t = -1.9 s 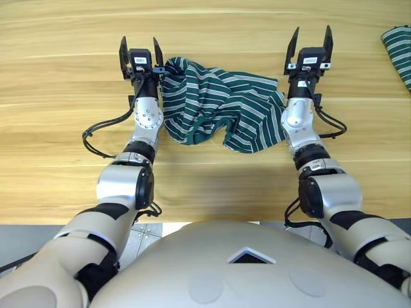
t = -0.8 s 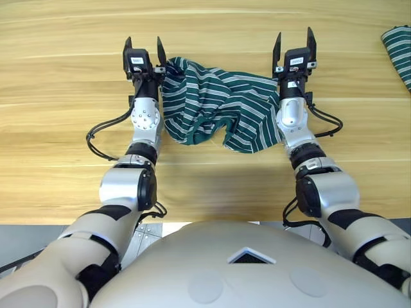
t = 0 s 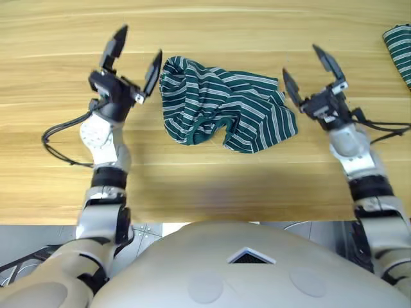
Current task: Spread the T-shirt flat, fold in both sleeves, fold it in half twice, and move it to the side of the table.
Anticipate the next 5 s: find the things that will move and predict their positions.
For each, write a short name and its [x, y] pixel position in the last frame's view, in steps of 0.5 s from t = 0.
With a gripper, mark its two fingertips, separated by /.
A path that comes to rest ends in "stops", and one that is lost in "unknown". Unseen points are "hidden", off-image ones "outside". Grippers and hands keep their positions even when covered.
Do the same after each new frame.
green striped T-shirt: [225, 106] [225, 106] [225, 106] [225, 106] [225, 106] [225, 106] [225, 107] [225, 107] [227, 107] [229, 107] [232, 103]
left gripper: [127, 25]/[161, 49] [127, 99]/[143, 124] [145, 97]/[153, 121] [163, 96]/[164, 117] [169, 100]/[169, 116] [172, 105]/[172, 115] [175, 110]/[176, 114] [173, 107]/[172, 110] [173, 107]/[172, 110] [169, 107]/[170, 110] [127, 75]/[130, 78]
right gripper: [283, 68]/[313, 44] [272, 147]/[283, 126] [268, 148]/[278, 128] [264, 149]/[274, 129] [263, 149]/[273, 128] [264, 148]/[273, 127] [264, 147]/[272, 125] [268, 145]/[277, 124] [275, 136]/[277, 132] [292, 119]/[295, 116] [338, 74]/[342, 70]

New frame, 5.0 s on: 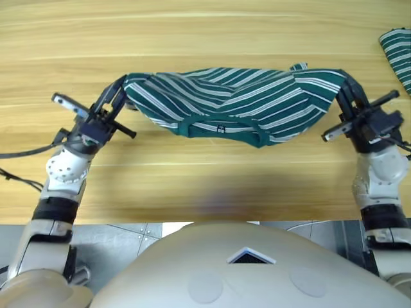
green striped T-shirt: [232, 103] [217, 50] [218, 58] [219, 67] [221, 76] [224, 83] [225, 83] [225, 83] [230, 96] [238, 104] [240, 104]
left gripper: [127, 75]/[130, 78] outside outside [163, 107]/[164, 111] [152, 116]/[160, 126] [134, 118]/[152, 135] [100, 84]/[133, 106] [117, 72]/[146, 91] [121, 60]/[148, 79] [109, 57]/[136, 77] [75, 76]/[101, 93]
right gripper: [338, 74]/[342, 70] outside outside [283, 121]/[285, 117] [290, 129]/[296, 124] [297, 134]/[306, 124] [292, 137]/[306, 124] [259, 134]/[267, 119] [249, 149]/[253, 134] [263, 154]/[268, 140] [287, 80]/[304, 59]

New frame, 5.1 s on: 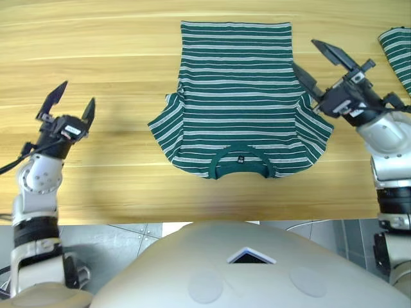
left gripper: [67, 81]/[94, 97] [147, 117]/[153, 134] [156, 111]/[159, 129] [158, 116]/[159, 125] [157, 115]/[158, 119] [167, 116]/[170, 122] [180, 117]/[185, 128] [193, 119]/[200, 134] [187, 112]/[196, 130] [189, 110]/[198, 128] [198, 100]/[205, 119]
right gripper: [292, 62]/[311, 40] [313, 36]/[336, 15] [324, 42]/[347, 22] [326, 42]/[349, 22] [326, 41]/[350, 22] [325, 42]/[348, 23] [324, 44]/[347, 25] [322, 45]/[345, 27] [328, 117]/[338, 105] [323, 117]/[332, 105] [306, 124]/[313, 111]

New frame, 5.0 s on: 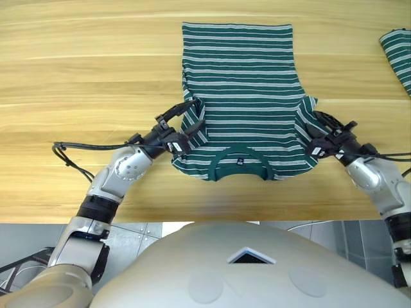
green striped T-shirt: [243, 104] [243, 105] [244, 105] [243, 109] [243, 110] [236, 108] [225, 105] [216, 105] [204, 98] stops
left gripper: [198, 100]/[205, 119] [197, 93]/[207, 113] [195, 85]/[205, 105] [188, 74]/[198, 95] [207, 49]/[211, 72] [211, 46]/[212, 69] [200, 60]/[200, 81] [187, 60]/[188, 81] [168, 55]/[173, 76] [162, 17]/[174, 41] [172, 21]/[188, 44]
right gripper: [306, 124]/[313, 111] [292, 118]/[305, 104] [282, 146]/[291, 132] [271, 166]/[278, 151] [279, 132]/[293, 114] [283, 107]/[300, 88] [280, 97]/[297, 79] [289, 89]/[306, 72] [304, 120]/[316, 106] [288, 129]/[296, 115] [287, 121]/[294, 106]

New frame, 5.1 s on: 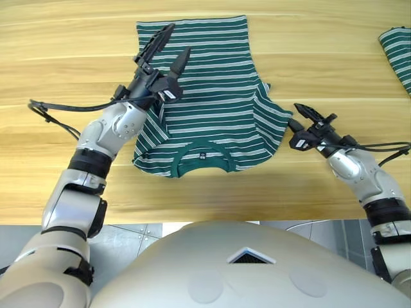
left gripper: [175, 24]/[191, 47] [171, 26]/[187, 49] [177, 31]/[191, 55] [171, 28]/[188, 52] [166, 25]/[184, 49] [168, 23]/[187, 46] [172, 21]/[190, 44] [175, 23]/[192, 46] [175, 24]/[192, 47] [175, 23]/[191, 46] [181, 26]/[197, 49]
right gripper: [287, 119]/[294, 103] [288, 116]/[293, 103] [289, 102]/[290, 98] [290, 109]/[293, 103] [291, 116]/[295, 107] [288, 115]/[291, 104] [284, 112]/[285, 99] [284, 104]/[286, 97] [285, 110]/[288, 103] [286, 125]/[292, 112] [286, 117]/[288, 103]

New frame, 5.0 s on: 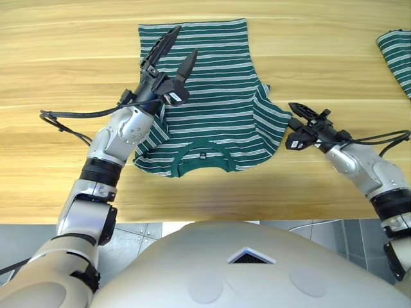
left gripper: [181, 26]/[197, 49] [184, 25]/[200, 49] [181, 26]/[197, 49] [178, 26]/[195, 50] [177, 26]/[194, 50] [178, 26]/[196, 49] [180, 25]/[197, 48] [180, 21]/[198, 45] [153, 21]/[174, 43] [61, 52]/[89, 67] [131, 120]/[140, 137]
right gripper: [286, 117]/[288, 103] [287, 112]/[288, 104] [284, 111]/[285, 105] [282, 110]/[283, 106] [274, 110]/[275, 107] [259, 110]/[261, 107] [245, 111]/[246, 107] [236, 117]/[241, 108] [240, 106]/[251, 92] [284, 61]/[303, 43] [281, 131]/[286, 118]

